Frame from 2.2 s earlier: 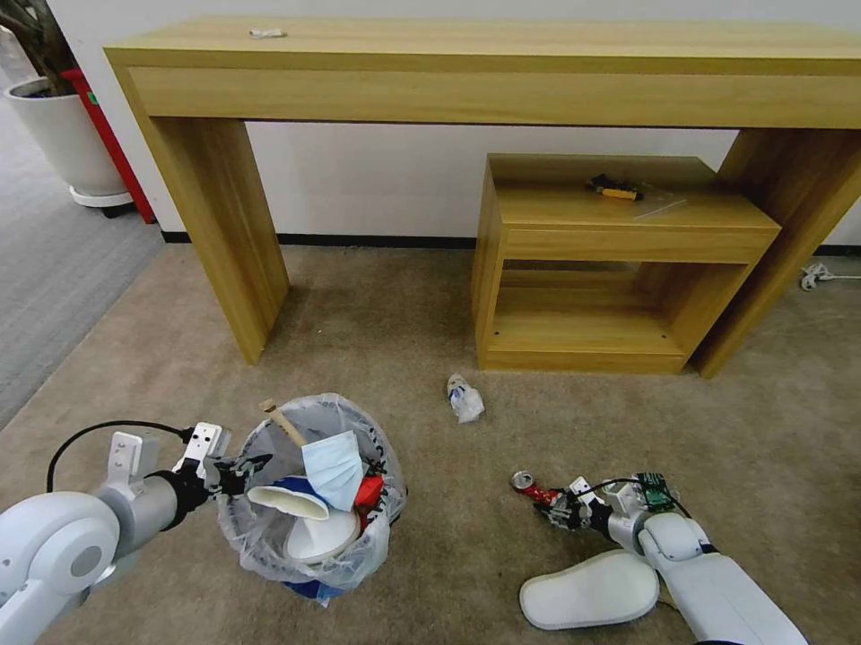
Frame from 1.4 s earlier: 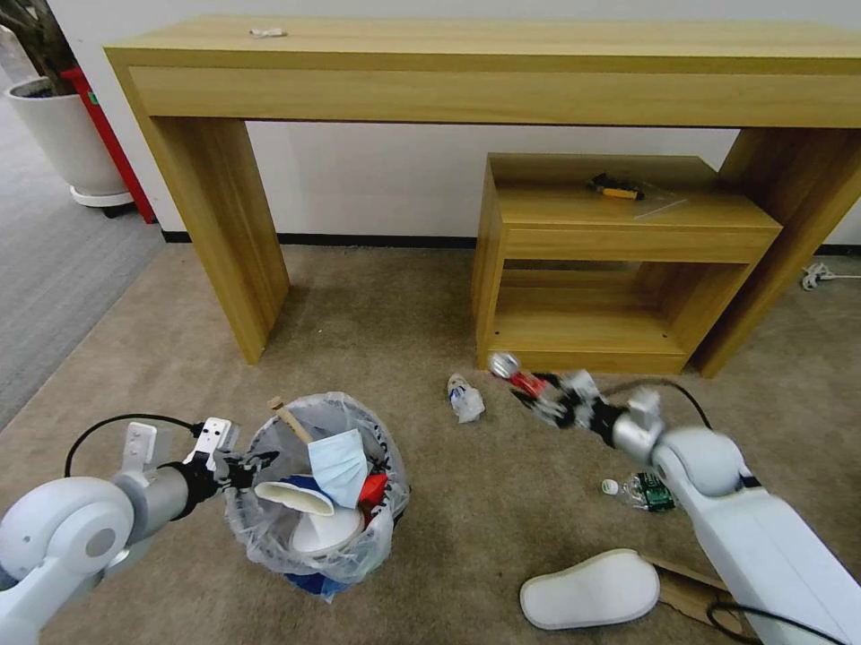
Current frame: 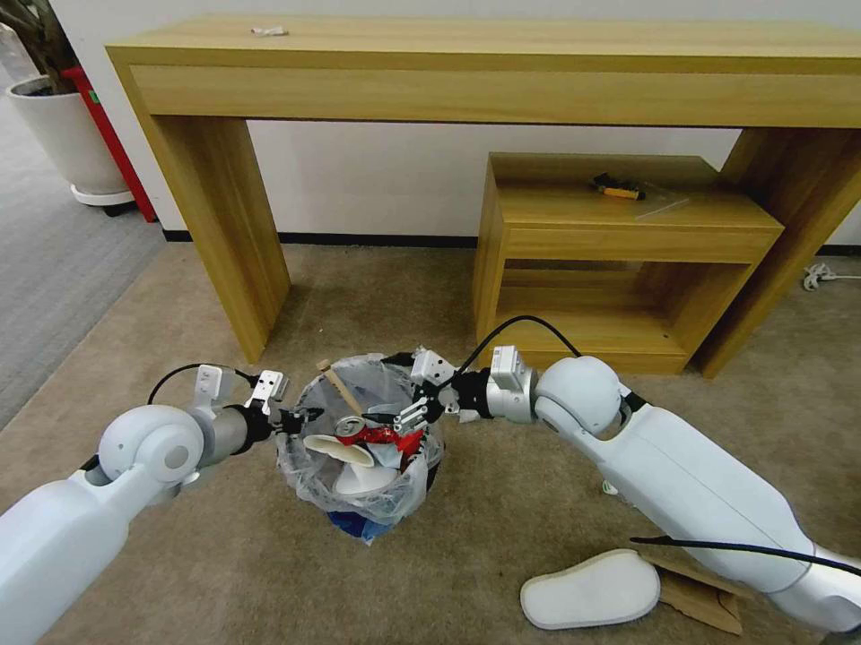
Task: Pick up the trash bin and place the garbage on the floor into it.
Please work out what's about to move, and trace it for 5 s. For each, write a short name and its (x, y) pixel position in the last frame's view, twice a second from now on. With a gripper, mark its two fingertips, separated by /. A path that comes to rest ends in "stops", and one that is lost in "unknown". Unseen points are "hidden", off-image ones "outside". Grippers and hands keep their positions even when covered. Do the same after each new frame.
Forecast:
trash bin with plastic liner: (361, 445) (322, 458) (319, 464) (325, 468) (330, 472) (334, 472) (336, 470) stops
crushed red soda can: (369, 433) (333, 444) (330, 449) (336, 453) (341, 456) (344, 456) (346, 454) stops
crumpled white plastic wrapper: (464, 399) (464, 399) (464, 399) (464, 399) (464, 399) (464, 400) (464, 400) (488, 390) (492, 414) (478, 442) (470, 459)
robot's left gripper: (321, 414)/(321, 414) (279, 427)/(279, 427) (274, 436)/(274, 436) (288, 437)/(289, 437) (291, 435)/(292, 435) (293, 433)/(294, 433) (296, 434)/(297, 434) stops
robot's right gripper: (385, 362)/(366, 417) (483, 334)/(449, 365) (511, 393)/(478, 409) (501, 405)/(468, 414) (495, 411)/(469, 416) (483, 412)/(476, 413) (480, 412)/(480, 412) (487, 383)/(487, 383) (494, 321)/(494, 321) (512, 384)/(498, 390) (501, 438)/(466, 439)

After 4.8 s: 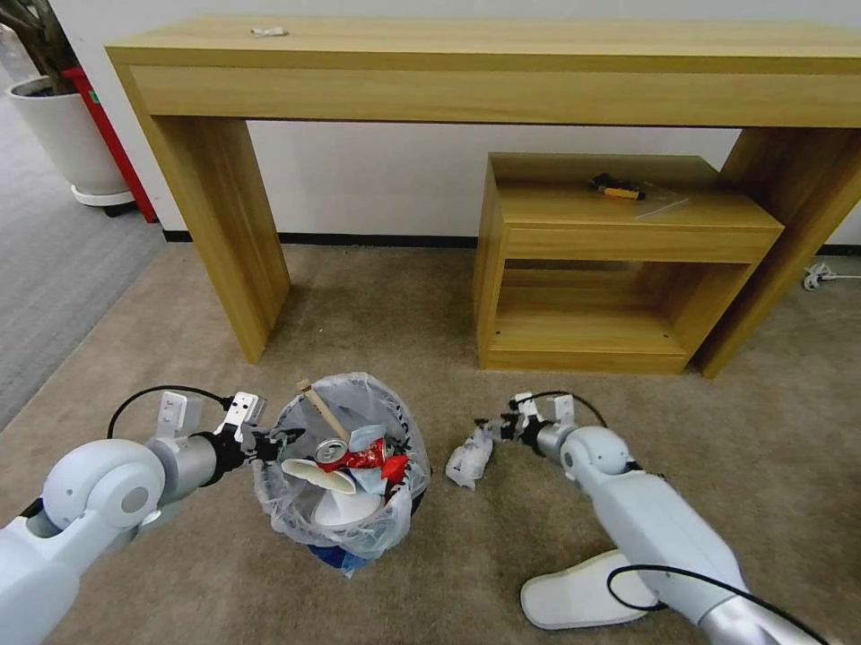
crushed red soda can: (350, 454) (352, 456) (354, 458) (354, 457) (352, 453) (350, 447) (349, 446) (352, 450) (358, 456) (359, 465) (361, 473)
crumpled white plastic wrapper: (470, 458) (471, 459) (473, 460) (474, 461) (487, 419) (405, 355) (333, 367) (341, 408) (348, 415) (352, 424) (355, 433)
robot's right gripper: (505, 413)/(479, 418) (484, 443)/(446, 441) (498, 448)/(459, 447) (487, 446)/(467, 445) (484, 392)/(484, 392) (410, 277)/(409, 277) (311, 358)/(311, 358) (328, 403)/(327, 403) (352, 383)/(334, 406) (362, 369)/(326, 416) (372, 357)/(333, 403)

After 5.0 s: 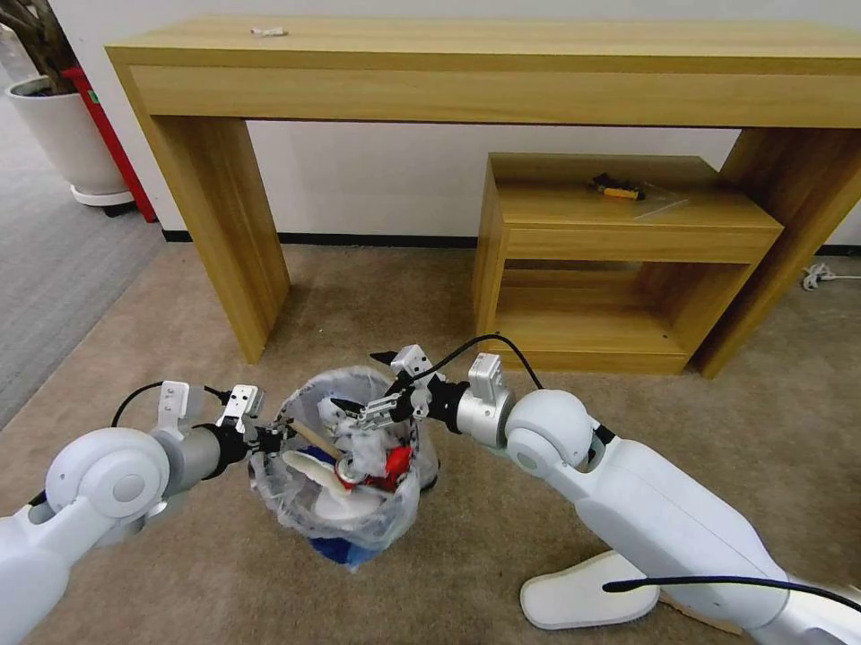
trash bin with plastic liner: (343, 465) (338, 466) (332, 467) (327, 468) (323, 475) (325, 490) (326, 489) (327, 489) stops
crushed red soda can: (361, 473) (356, 474) (352, 475) (347, 476) (341, 484) (342, 500) stops
crumpled white plastic wrapper: (355, 433) (350, 433) (345, 433) (340, 433) (336, 443) (342, 457) stops
white slipper: (591, 591) (591, 591) (591, 591) (591, 591) (591, 591) (591, 591) (591, 591) (591, 590) (591, 589) (592, 583) (601, 553)
robot's left gripper: (300, 428)/(300, 428) (295, 430)/(295, 430) (293, 431)/(293, 431) (278, 433)/(279, 433) (279, 440)/(279, 440) (282, 450)/(282, 450) stops
robot's right gripper: (372, 357)/(333, 403) (439, 335)/(396, 369) (534, 363)/(488, 383) (629, 450)/(579, 456) (671, 546)/(624, 515) (684, 607)/(636, 567) (656, 631)/(615, 584) (650, 636)/(612, 588) (645, 630)/(608, 588) (635, 605)/(599, 571) (621, 576)/(597, 558)

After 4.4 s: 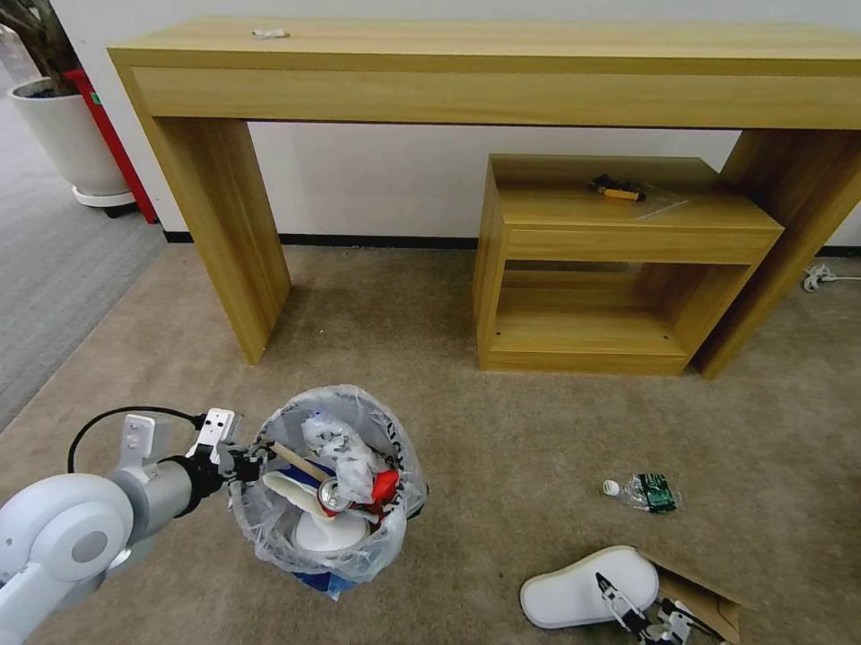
trash bin with plastic liner: (328, 488) (332, 487) (335, 487) (339, 486) (349, 481) (358, 481) (383, 482) (379, 478) (356, 469) (348, 465) (340, 462)
crushed red soda can: (344, 497) (348, 497) (351, 496) (354, 496) (364, 492) (373, 490) (394, 486) (393, 484) (374, 489) (366, 487) (358, 483)
crumpled white plastic wrapper: (343, 454) (346, 453) (349, 452) (352, 451) (363, 447) (373, 447) (396, 450) (397, 453) (371, 443) (380, 443) (378, 438)
white slipper: (591, 589) (600, 559) (609, 529) (618, 499) (587, 389) (443, 324) (377, 321) (372, 378) (369, 414) (356, 408) (344, 400)
robot's left gripper: (282, 448)/(282, 448) (285, 450)/(285, 450) (286, 446)/(286, 446) (292, 445)/(292, 445) (309, 441)/(310, 441) (313, 434)/(313, 434) (342, 434)/(343, 434) (342, 429)/(342, 429) (316, 422)/(316, 422) (305, 419)/(305, 419) (297, 418)/(298, 418)
robot's right gripper: (636, 610)/(600, 575) (624, 582)/(596, 560) (615, 554)/(607, 549) (640, 472)/(639, 472) (605, 351)/(605, 351) (441, 297)/(441, 298) (387, 288)/(387, 288) (371, 376)/(371, 376) (371, 411)/(370, 412) (386, 371)/(370, 397) (460, 334)/(418, 374)

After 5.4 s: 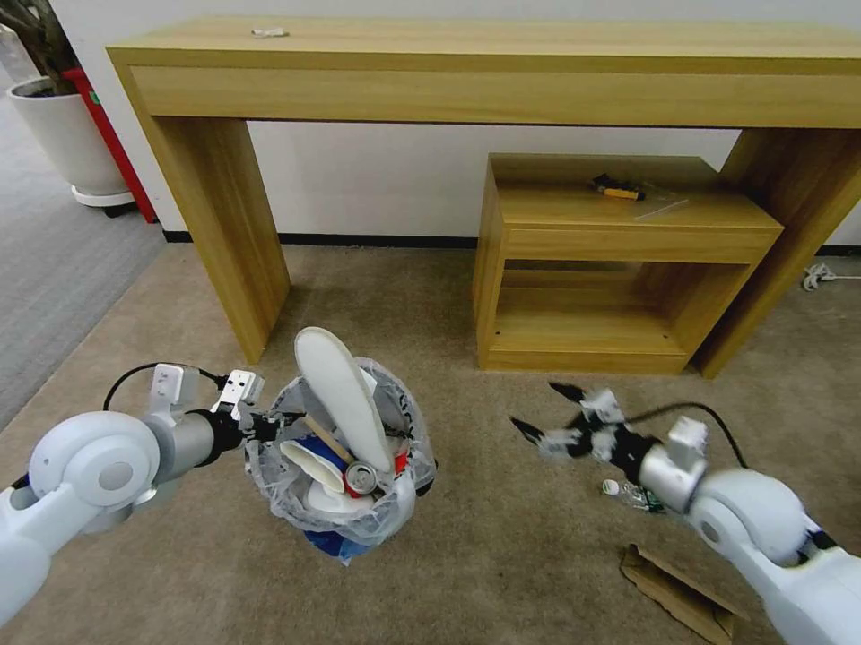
trash bin with plastic liner: (340, 458) (347, 458) (354, 462) (356, 463) (359, 463) (358, 463) (354, 463) (361, 460) (370, 455) (365, 452) (356, 455)
crushed red soda can: (361, 480) (366, 480) (371, 484) (373, 485) (376, 485) (376, 485) (372, 485) (377, 483) (385, 481) (382, 476) (372, 478)
crumpled white plastic wrapper: (381, 435) (386, 437) (393, 441) (395, 442) (398, 441) (398, 441) (394, 443) (400, 445) (409, 446) (403, 440) (397, 433)
white slipper: (343, 398) (348, 398) (354, 402) (356, 402) (359, 401) (361, 401) (358, 403) (358, 411) (359, 420) (343, 413) (339, 413)
brown paper bag: (682, 597) (682, 597) (682, 597) (680, 597) (668, 576) (619, 489) (531, 351) (453, 353) (377, 390) (338, 392) (332, 385)
robot's left gripper: (298, 417)/(298, 417) (302, 418)/(303, 418) (309, 421)/(309, 421) (311, 421)/(312, 422) (313, 419)/(313, 419) (316, 418)/(316, 418) (313, 420)/(313, 420) (335, 416)/(335, 416) (330, 415)/(331, 415) (324, 413)/(324, 413) (313, 416)/(314, 416)
robot's right gripper: (556, 388)/(517, 423) (631, 485)/(596, 516) (689, 552)/(651, 576) (690, 570)/(665, 582) (681, 572)/(678, 573) (653, 481)/(652, 481) (549, 333)/(549, 333) (395, 307)/(395, 307) (365, 375)/(365, 375) (373, 388)/(365, 401) (397, 348)/(369, 386)

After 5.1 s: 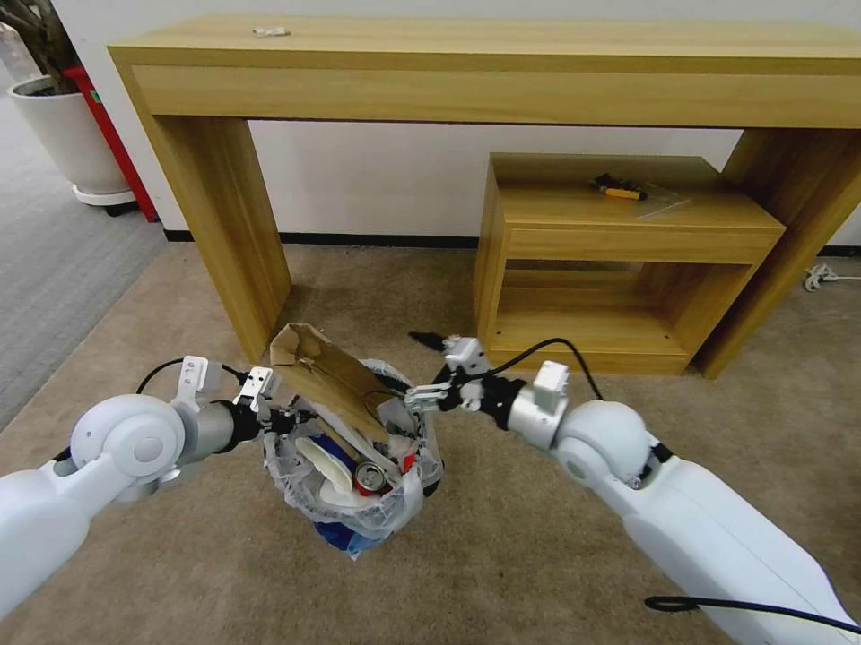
brown paper bag: (332, 383) (317, 395) (312, 396) (315, 406) (336, 435) (362, 469) (377, 489) (377, 488) (378, 488) (378, 484) (378, 481)
plastic bottle with green label: hidden (642, 492) (633, 492) (589, 492) (566, 492) (549, 493) (536, 494) (532, 496) (527, 499) (524, 441) (520, 384)
robot's right gripper: (409, 338)/(375, 380) (512, 336)/(467, 365) (579, 358)/(530, 374) (585, 373)/(536, 388) (603, 410)/(559, 432) (589, 471)/(559, 503) (579, 479)/(554, 511) (560, 484)/(537, 509) (555, 491)/(547, 500) (549, 482)/(548, 482) (558, 418)/(558, 418)

